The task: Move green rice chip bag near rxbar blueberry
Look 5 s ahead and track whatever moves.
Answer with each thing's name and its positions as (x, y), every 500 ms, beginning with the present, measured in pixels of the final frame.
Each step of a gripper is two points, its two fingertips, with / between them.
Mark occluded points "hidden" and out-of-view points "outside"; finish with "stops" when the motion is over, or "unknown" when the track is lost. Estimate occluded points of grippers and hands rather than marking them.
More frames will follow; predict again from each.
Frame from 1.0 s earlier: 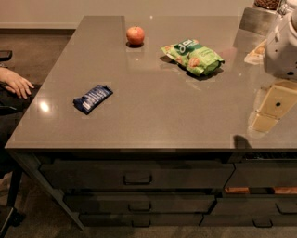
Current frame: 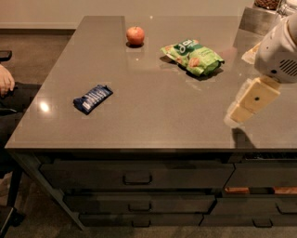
robot gripper: (230, 122)/(243, 58) (216, 113)/(238, 55) (203, 104)/(232, 53) (195, 96)/(228, 51) (182, 82)/(219, 45) (174, 67)/(211, 37) (171, 59)/(206, 33) (174, 58)/(207, 36) (178, 58)/(209, 38) (179, 59)/(209, 41) (180, 61)/(207, 45)

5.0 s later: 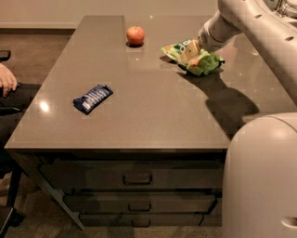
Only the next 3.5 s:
green rice chip bag: (194, 57) (187, 55) (179, 53) (161, 56) (142, 63) (128, 71) (119, 78) (122, 84)
robot gripper: (180, 61)/(207, 45) (184, 60)/(193, 52) (181, 57)/(186, 51) (164, 61)/(169, 56) (146, 68)/(152, 63) (134, 75)/(139, 69) (127, 81)/(132, 75) (126, 81)/(136, 70)

